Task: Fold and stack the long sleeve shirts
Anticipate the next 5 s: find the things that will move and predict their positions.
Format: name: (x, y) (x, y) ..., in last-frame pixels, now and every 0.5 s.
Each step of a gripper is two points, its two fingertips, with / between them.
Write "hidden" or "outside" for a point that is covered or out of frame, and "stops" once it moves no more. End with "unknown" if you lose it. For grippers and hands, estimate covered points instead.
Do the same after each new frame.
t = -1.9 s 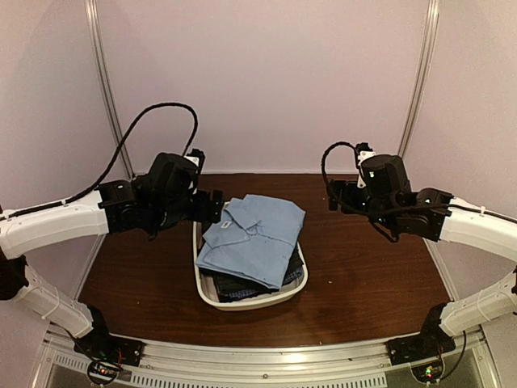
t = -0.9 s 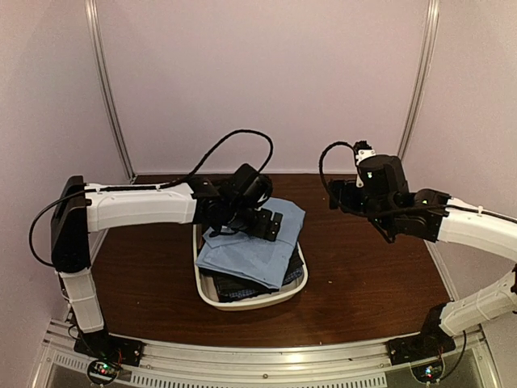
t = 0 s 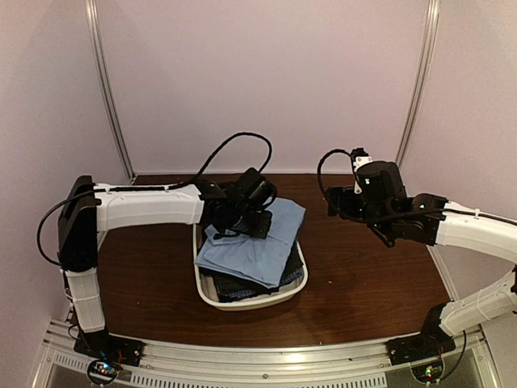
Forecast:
light blue long sleeve shirt: (251, 241) (195, 199) (132, 178) (138, 223) (152, 249) (158, 260) (159, 260) (161, 260) (163, 260) stops
white basket of dark shirts: (250, 255) (250, 255) (250, 255) (250, 255) (250, 255) (252, 252) (275, 238) (329, 217) (351, 211) (352, 210) (355, 209)
robot's left gripper: (259, 224)/(259, 224) (197, 138)/(197, 138) (107, 94)/(108, 94) (139, 158)/(140, 158) (161, 250)/(162, 250) (171, 253)/(172, 253) (173, 253)/(174, 253) (175, 251)/(176, 251) (178, 246)/(178, 246) (176, 242)/(177, 242) (175, 240)/(175, 240)
robot's right gripper: (327, 193)/(362, 191) (322, 191)/(356, 190) (284, 210)/(315, 203) (254, 225)/(283, 215) (240, 246)/(269, 232) (240, 264)/(268, 251) (270, 223)/(298, 224) (335, 193)/(360, 202) (372, 185)/(392, 200) (316, 171)/(342, 179) (269, 211)/(294, 210)

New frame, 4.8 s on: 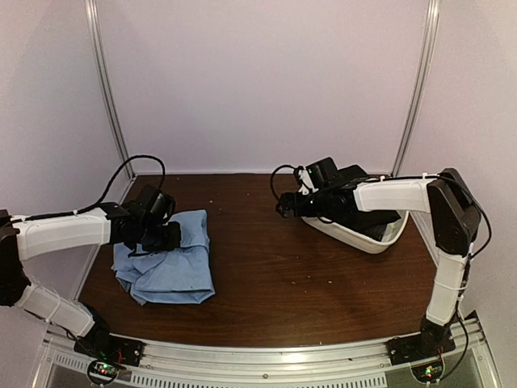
light blue long sleeve shirt: (166, 260) (166, 260) (166, 260) (172, 262) (196, 259) (221, 256) (222, 255) (221, 254) (220, 249) (233, 211) (244, 164)
white basket of dark shirts: (353, 210) (358, 208) (379, 198) stops
robot's left gripper: (175, 241)/(176, 241) (175, 239)/(175, 239) (176, 239)/(176, 238) (195, 236)/(195, 236) (270, 211)/(275, 211) (232, 198)/(256, 197) (188, 219)/(212, 216) (211, 213)/(231, 210) (226, 205)/(226, 205) (192, 137)/(192, 137) (127, 59)/(127, 59)
robot's right gripper: (278, 208)/(303, 208) (272, 200)/(297, 200) (301, 183)/(325, 187) (309, 178)/(333, 183) (321, 160)/(346, 167) (295, 213)/(323, 209) (237, 274)/(266, 254) (242, 280)/(263, 266) (270, 256)/(270, 256) (314, 179)/(314, 179) (351, 86)/(351, 86)

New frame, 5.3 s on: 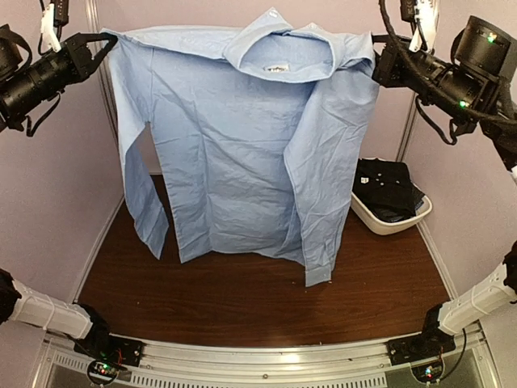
light blue long sleeve shirt: (245, 141) (234, 274) (234, 276) (234, 276) (235, 276) (235, 276) (240, 273) (246, 267) (250, 267) (247, 271) (246, 272)
robot's left gripper: (119, 39)/(119, 39) (162, 186)/(171, 185) (159, 187)/(176, 184) (186, 222)/(202, 218) (194, 224)/(209, 219) (193, 233)/(209, 228) (190, 242)/(206, 236) (187, 243)/(203, 237) (186, 242)/(202, 237) (189, 239)/(205, 234) (221, 225)/(236, 221)
robot's right gripper: (358, 42)/(358, 42) (296, 185)/(313, 184) (302, 221)/(324, 218) (308, 271)/(331, 266) (308, 270)/(326, 269) (318, 272)/(318, 272) (343, 240)/(343, 240) (386, 189)/(386, 189) (383, 170)/(383, 170) (347, 202)/(363, 201) (309, 236)/(327, 233)

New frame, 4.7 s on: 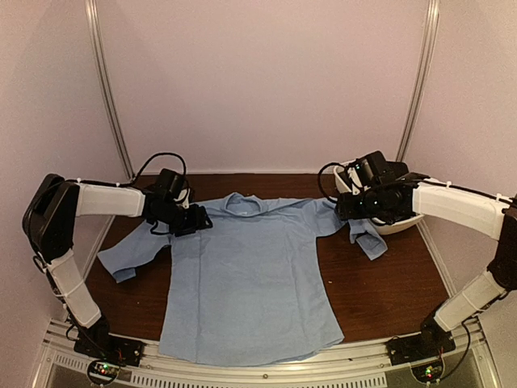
light blue long sleeve shirt: (246, 272) (246, 272) (246, 271) (246, 268) (246, 264) (246, 264) (244, 262) (241, 261) stops
robot's left gripper: (196, 231)/(212, 226) (227, 224)/(241, 221) (242, 199)/(255, 195) (233, 183)/(245, 177) (227, 177)/(239, 172) (223, 193)/(235, 189) (212, 193)/(223, 188) (209, 185)/(221, 179) (199, 179)/(212, 171) (162, 229)/(178, 220) (110, 258)/(129, 243)
robot's right gripper: (335, 210)/(353, 209) (305, 244)/(323, 241) (287, 280)/(304, 274) (289, 286)/(306, 280) (277, 257)/(296, 252) (284, 252)/(302, 248) (282, 261)/(300, 258) (267, 281)/(285, 279) (266, 267)/(286, 265) (273, 237)/(294, 235) (274, 233)/(295, 229)

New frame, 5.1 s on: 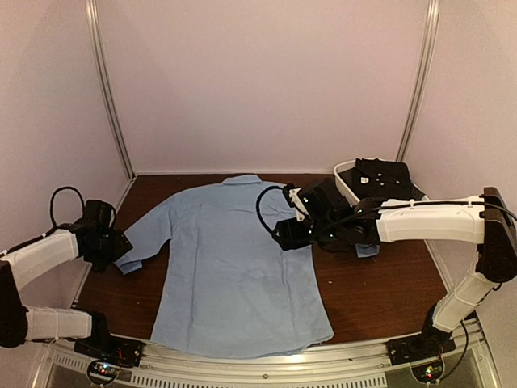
light blue long sleeve shirt: (240, 262) (240, 262) (241, 262) (246, 264) (248, 266) stops
robot's left gripper: (108, 262)/(126, 246) (108, 261)/(122, 246) (116, 249)/(116, 249) (153, 201)/(153, 201) (228, 231)/(238, 232) (210, 225)/(228, 226) (192, 233)/(209, 231) (198, 242)/(208, 240) (214, 231)/(214, 231) (240, 227)/(241, 227) (253, 230)/(253, 230)
robot's right gripper: (273, 235)/(294, 229) (272, 234)/(292, 228) (270, 232)/(290, 228) (270, 228)/(290, 224) (276, 221)/(297, 219) (278, 219)/(299, 217) (279, 215)/(300, 213) (282, 215)/(302, 214) (276, 212)/(296, 213) (255, 217)/(274, 220) (250, 211)/(269, 221)

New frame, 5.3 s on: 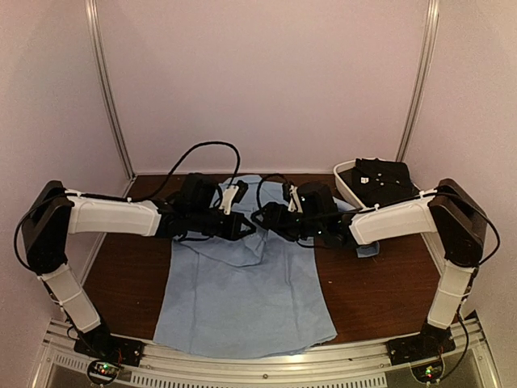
light blue long sleeve shirt: (250, 267) (250, 267) (250, 267) (250, 267) (250, 267) (250, 267) (250, 266) (253, 258) (265, 255) (271, 255) (272, 255)
robot's left gripper: (254, 230)/(255, 230) (257, 234)/(257, 234) (229, 238)/(241, 238) (169, 294)/(181, 293) (149, 321)/(161, 319) (156, 325)/(164, 324) (161, 324)/(161, 324) (178, 302)/(178, 302) (212, 306)/(212, 306) (226, 314)/(226, 314) (229, 318)/(230, 318)
robot's right gripper: (252, 216)/(269, 226) (255, 222)/(263, 226) (259, 222)/(259, 222) (252, 211)/(253, 211) (250, 212)/(250, 212) (248, 206)/(248, 206) (243, 183)/(243, 183) (256, 145)/(257, 145) (287, 144)/(288, 144) (305, 138)/(306, 138) (309, 139)/(309, 139)

